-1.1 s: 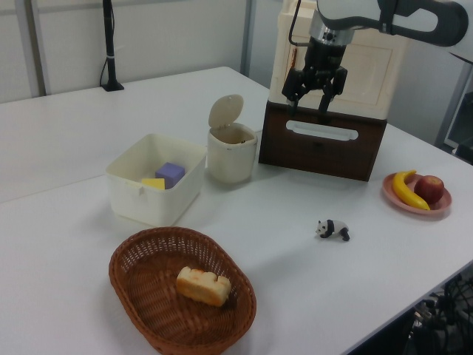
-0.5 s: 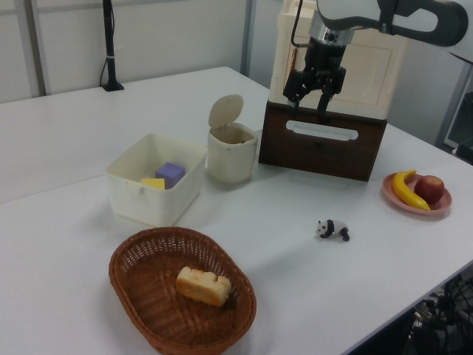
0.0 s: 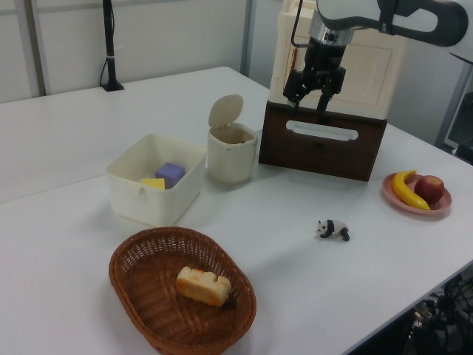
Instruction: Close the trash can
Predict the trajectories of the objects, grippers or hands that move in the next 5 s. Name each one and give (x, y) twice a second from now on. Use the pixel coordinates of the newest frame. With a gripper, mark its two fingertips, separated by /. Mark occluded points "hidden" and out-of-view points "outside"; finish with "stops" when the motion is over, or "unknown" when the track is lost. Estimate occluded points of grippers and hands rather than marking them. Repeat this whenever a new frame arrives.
gripper: (319, 111)/(292, 115) (301, 113)/(293, 114) (274, 107)/(274, 107) (262, 106)/(262, 106) (261, 90)/(261, 90) (246, 87)/(246, 87) (243, 78)/(243, 78) (241, 86)/(240, 86) (242, 87)/(242, 87) (238, 84)/(238, 84) (234, 87)/(234, 87)

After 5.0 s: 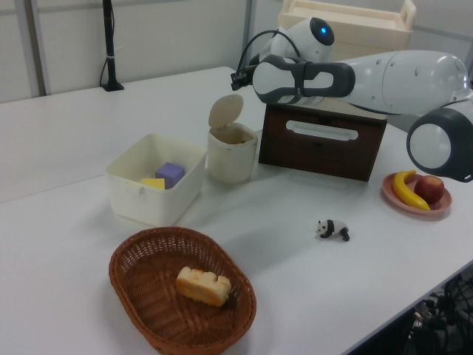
white trash can lid: (226, 112) (226, 112) (227, 113) (229, 116) (231, 121) (232, 127) (233, 132) stops
gripper: (234, 87)/(234, 87) (235, 89)/(235, 89) (235, 94)/(234, 94) (238, 100)/(237, 100) (240, 111)/(240, 111) (241, 123)/(241, 124) (242, 132)/(242, 132) (242, 134)/(242, 134) (242, 132)/(242, 132) (258, 104)/(258, 104) (299, 122)/(289, 123)

